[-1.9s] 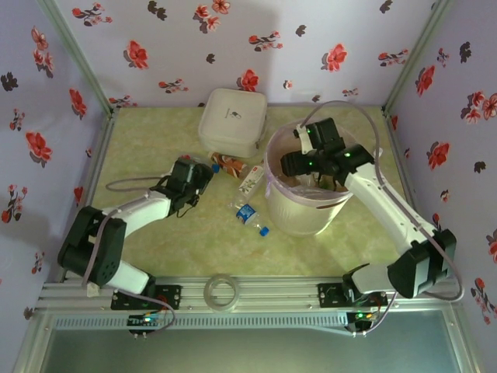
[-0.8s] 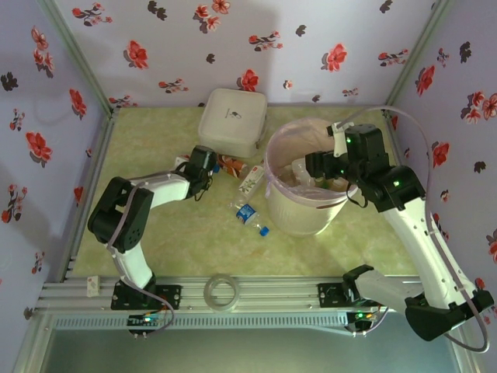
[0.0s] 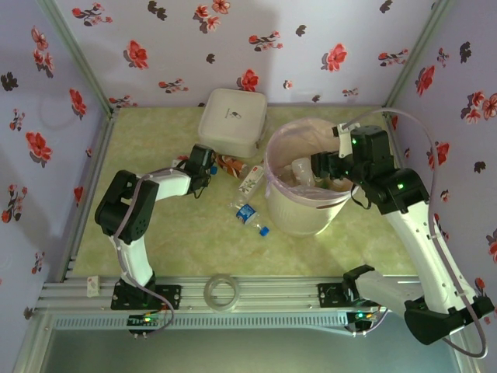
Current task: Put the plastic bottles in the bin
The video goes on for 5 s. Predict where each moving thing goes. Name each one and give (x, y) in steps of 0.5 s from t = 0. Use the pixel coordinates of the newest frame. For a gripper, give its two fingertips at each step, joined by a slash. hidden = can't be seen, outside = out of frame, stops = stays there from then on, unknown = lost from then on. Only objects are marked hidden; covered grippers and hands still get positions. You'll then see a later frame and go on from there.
clear bottle with red label: (195, 164) (191, 159) (187, 151) (197, 151) (208, 153) (214, 151) (215, 150) (217, 141) (234, 109) (298, 100) (325, 126)
robot's left gripper: (202, 175)/(203, 160) (199, 173)/(201, 159) (186, 161)/(195, 149) (196, 166)/(208, 163) (209, 169)/(219, 171) (214, 163)/(223, 167) (216, 164)/(225, 168) (212, 164)/(226, 171) (211, 168)/(226, 173) (209, 173)/(226, 171) (202, 182)/(220, 172)
robot's right gripper: (317, 157)/(344, 152) (318, 157)/(345, 152) (317, 147)/(344, 143) (249, 133)/(271, 124) (206, 141)/(229, 132) (200, 142)/(217, 136) (205, 137)/(213, 136) (207, 128)/(215, 126) (228, 92)/(237, 89) (293, 78)/(305, 75) (326, 112)/(341, 110)

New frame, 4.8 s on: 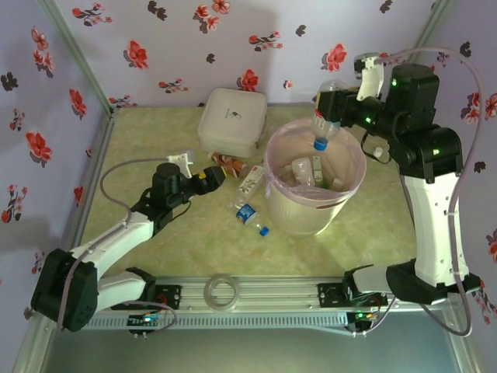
clear bottle with red label: (328, 113) (321, 146) (310, 166) (304, 174) (304, 183) (305, 188) stops
clear bottle with blue label: (248, 216) (248, 216) (248, 216) (248, 216) (248, 216) (248, 216) (248, 216) (248, 216) (245, 216) (241, 211) (226, 194)
robot's left gripper: (205, 175)/(223, 170) (200, 188)/(218, 175) (200, 194)/(217, 180) (203, 196)/(221, 183) (206, 209)/(225, 193) (227, 227)/(244, 209) (246, 234)/(261, 215) (248, 234)/(261, 215) (251, 230)/(259, 217) (245, 225)/(254, 213) (218, 206)/(227, 196)
robot's right gripper: (320, 95)/(335, 93) (319, 131)/(334, 128) (293, 156)/(306, 154) (284, 159)/(299, 157) (287, 153)/(309, 149) (310, 146)/(336, 142) (314, 148)/(341, 144) (315, 150)/(342, 147) (316, 151)/(342, 148) (316, 151)/(343, 148) (310, 144)/(337, 140)

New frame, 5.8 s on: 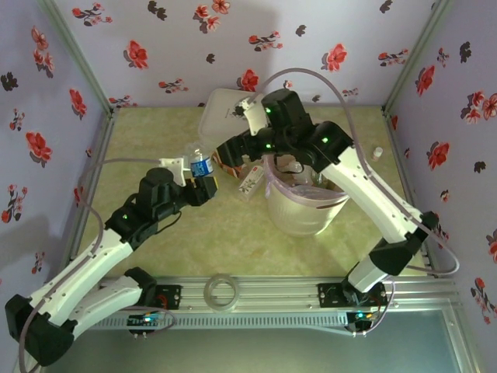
clear bottle with blue label: (201, 167) (216, 166) (218, 162) (222, 159) (223, 156) (224, 153) (256, 117) (319, 127) (332, 154) (329, 171) (324, 179)
robot's left gripper: (202, 180)/(215, 179) (218, 177)/(229, 178) (221, 174)/(230, 175) (226, 170)/(235, 171) (227, 167)/(235, 169) (220, 166)/(234, 167) (207, 167)/(222, 165) (197, 178)/(215, 173) (198, 180)/(216, 175) (202, 181)/(221, 176) (203, 182)/(223, 177)
robot's right gripper: (220, 150)/(243, 137) (203, 156)/(224, 144) (206, 150)/(224, 141) (213, 146)/(231, 139) (213, 146)/(225, 142) (216, 143)/(227, 139) (249, 106)/(262, 102) (309, 115)/(326, 112) (319, 140)/(336, 137) (317, 165)/(332, 161) (312, 172)/(329, 169)

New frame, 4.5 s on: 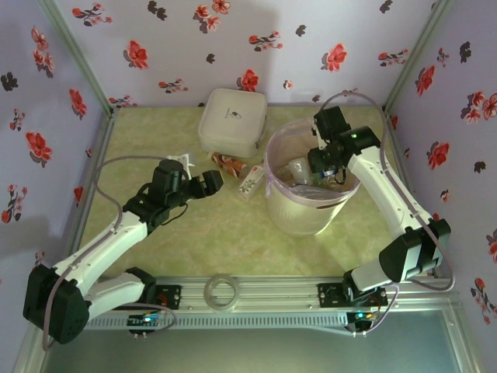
clear bottle with blue label: (329, 171) (324, 178) (323, 182) stops
brown coffee bottle: (230, 165) (230, 165) (230, 165) (230, 165) (230, 165) (230, 165) (228, 165) (225, 164) (218, 141) (217, 138) (221, 153)
robot's left gripper: (201, 181)/(220, 176) (203, 182)/(223, 177) (204, 183)/(226, 178) (220, 180)/(246, 181) (216, 175)/(235, 164) (233, 177)/(242, 158) (238, 177)/(243, 159) (239, 175)/(242, 162) (229, 155)/(236, 145) (221, 155)/(232, 151) (217, 172)/(226, 174)
robot's right gripper: (317, 163)/(333, 160) (312, 172)/(329, 169) (308, 162)/(333, 158) (314, 149)/(342, 145) (315, 149)/(342, 145) (318, 152)/(345, 149) (323, 153)/(351, 150) (324, 153)/(352, 150) (323, 154)/(351, 151) (283, 142)/(306, 136) (229, 140)/(249, 134)

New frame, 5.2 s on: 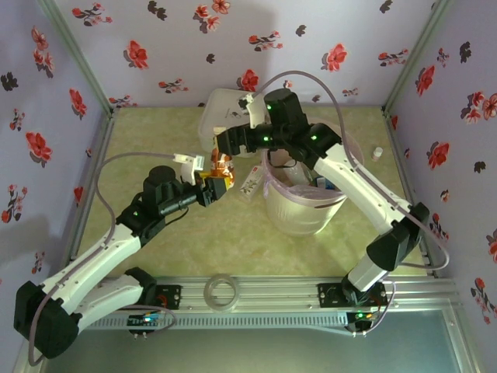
brown coffee bottle: (222, 159) (223, 159) (224, 159) (231, 143) (293, 124) (327, 140) (312, 163) (306, 172) (306, 178) (310, 180) (312, 180)
robot's left gripper: (219, 176)/(228, 179) (222, 178)/(230, 181) (221, 176)/(232, 181) (217, 175)/(236, 183) (225, 179)/(244, 183) (224, 183)/(243, 184) (223, 185)/(241, 186) (221, 186)/(240, 188) (221, 186)/(240, 187) (221, 187)/(244, 189) (233, 187)/(257, 194)
robot's right gripper: (217, 141)/(235, 136) (214, 140)/(226, 137) (216, 139)/(223, 137) (224, 117)/(231, 115) (295, 92)/(305, 90) (328, 118)/(340, 115) (299, 141)/(309, 138) (287, 153)/(296, 149) (285, 160)/(295, 157) (289, 157)/(307, 151) (310, 152)/(330, 147)

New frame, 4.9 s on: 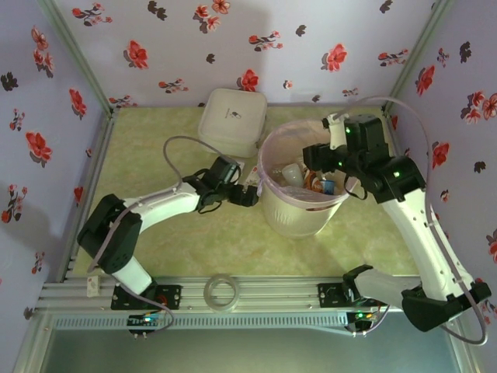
clear bottle with white floral label: (255, 180) (255, 180) (250, 174) (240, 162) (214, 146) (219, 145) (219, 143) (219, 138) (233, 123) (281, 126) (314, 134)
robot's left gripper: (230, 188)/(255, 194) (234, 190)/(256, 197) (236, 191)/(252, 196) (220, 182)/(236, 186) (198, 172)/(214, 175) (207, 167)/(222, 172) (208, 166)/(222, 171) (201, 168)/(226, 176) (192, 171)/(219, 176) (178, 176)/(205, 176) (174, 179)/(201, 176)
robot's right gripper: (308, 151)/(328, 146) (313, 155)/(334, 151) (315, 155)/(336, 151) (310, 140)/(331, 137) (244, 116)/(265, 111) (217, 118)/(237, 115) (217, 118)/(225, 117) (216, 116)/(224, 115) (223, 96)/(232, 93) (286, 92)/(298, 88) (307, 128)/(318, 122)

